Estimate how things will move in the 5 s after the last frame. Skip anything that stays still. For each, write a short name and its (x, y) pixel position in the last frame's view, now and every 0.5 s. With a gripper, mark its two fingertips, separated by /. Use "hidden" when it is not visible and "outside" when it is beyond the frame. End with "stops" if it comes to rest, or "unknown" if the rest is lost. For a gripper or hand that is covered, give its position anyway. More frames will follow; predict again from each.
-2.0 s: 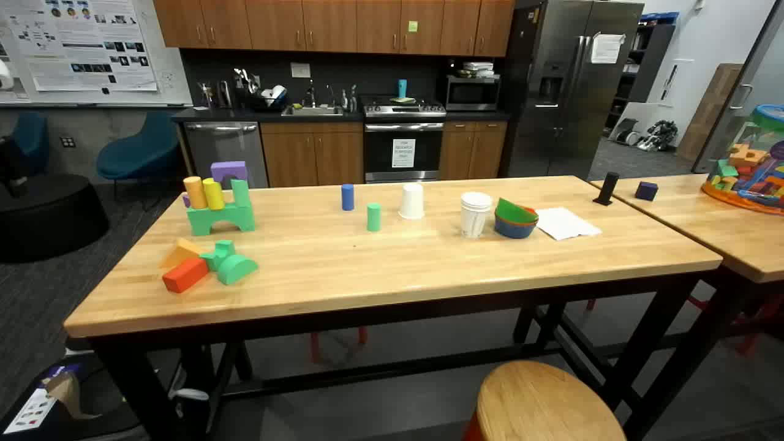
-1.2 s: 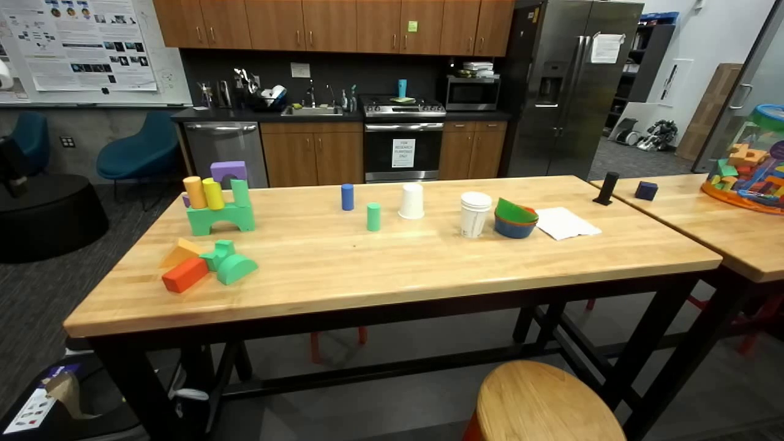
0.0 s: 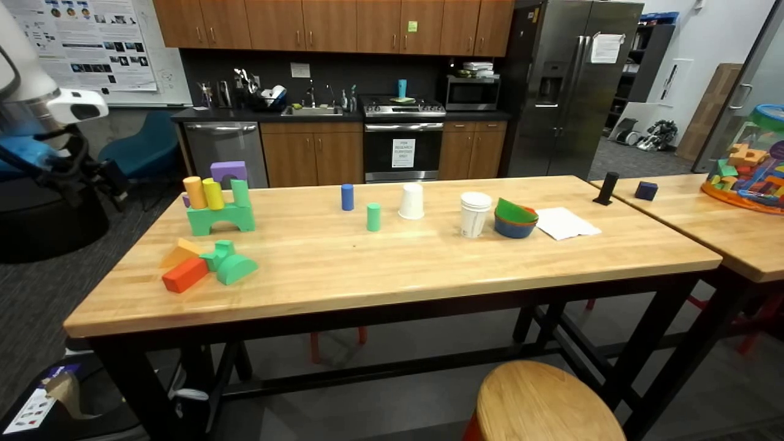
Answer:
gripper: (125, 210)/(82, 206) (158, 213)/(121, 212) (180, 229)/(147, 229) (198, 237)/(167, 235) (205, 231)/(175, 229) (202, 235)/(174, 227) (214, 240)/(186, 230) (209, 245)/(174, 240) (214, 243)/(176, 241) (222, 243)/(184, 241) (225, 245)/(189, 242)

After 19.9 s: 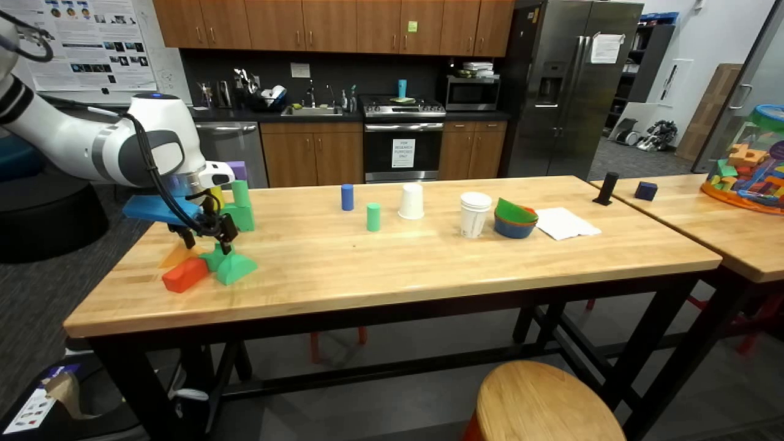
green notched foam block: (218, 257) (218, 257) (218, 257) (218, 257) (217, 257) (215, 257) (213, 256) (217, 255) (225, 252) (234, 234) (250, 230)
gripper: (227, 252)/(194, 247) (227, 252)/(194, 247) (227, 252)/(194, 247) (227, 252)/(194, 247) (232, 256)/(199, 252) (240, 261)/(210, 259) (226, 260)/(212, 259) (231, 259)/(217, 259) (239, 255)/(226, 255) (245, 237)/(232, 236) (260, 228)/(248, 226)

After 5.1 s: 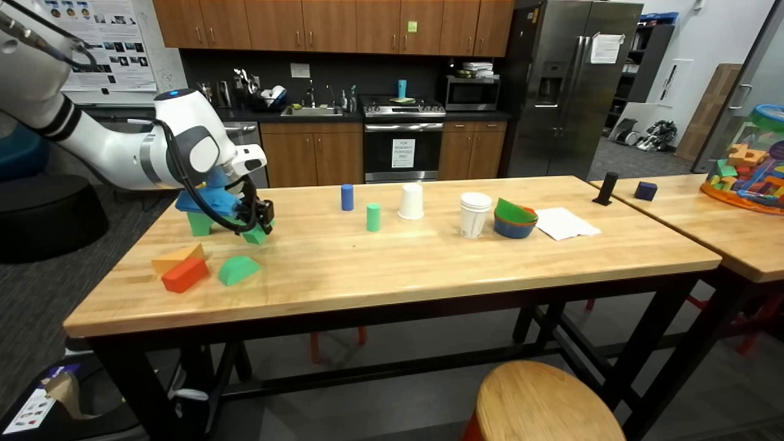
green notched foam block: (255, 230) (250, 224) (246, 217) (240, 216) (234, 222) (235, 209) (239, 197) (251, 189) (262, 182) (274, 186) (288, 211)
gripper: (268, 231)/(256, 230) (278, 222)/(266, 220) (266, 216)/(254, 212) (249, 224)/(236, 220) (246, 227)/(233, 224) (241, 221)/(229, 215) (248, 205)/(237, 199) (258, 185)/(246, 180) (264, 166)/(252, 161) (291, 189)/(280, 184) (301, 214)/(290, 209)

